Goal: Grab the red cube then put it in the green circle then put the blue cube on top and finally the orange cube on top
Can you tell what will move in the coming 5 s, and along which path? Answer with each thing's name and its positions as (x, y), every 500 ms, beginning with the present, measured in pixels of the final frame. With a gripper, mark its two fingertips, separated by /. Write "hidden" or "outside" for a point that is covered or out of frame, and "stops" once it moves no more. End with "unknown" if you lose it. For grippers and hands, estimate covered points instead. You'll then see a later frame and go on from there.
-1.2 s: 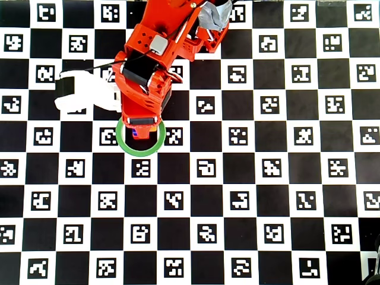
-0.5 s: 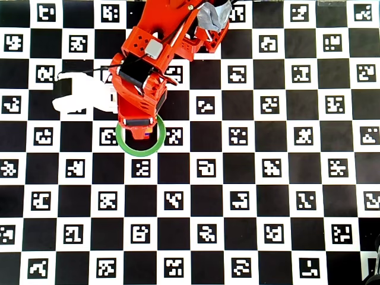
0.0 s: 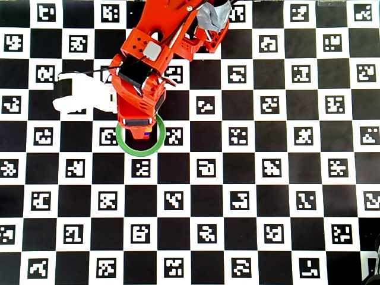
red robot gripper: (142, 132)/(142, 118) (141, 133)/(141, 118) (140, 133)/(140, 118) (139, 133)/(139, 118) (137, 149)/(139, 118) (136, 158)/(140, 116) (141, 146)/(144, 105) (150, 122)/(152, 87) (171, 104)/(170, 88) (190, 98)/(186, 94) (198, 104)/(194, 102)

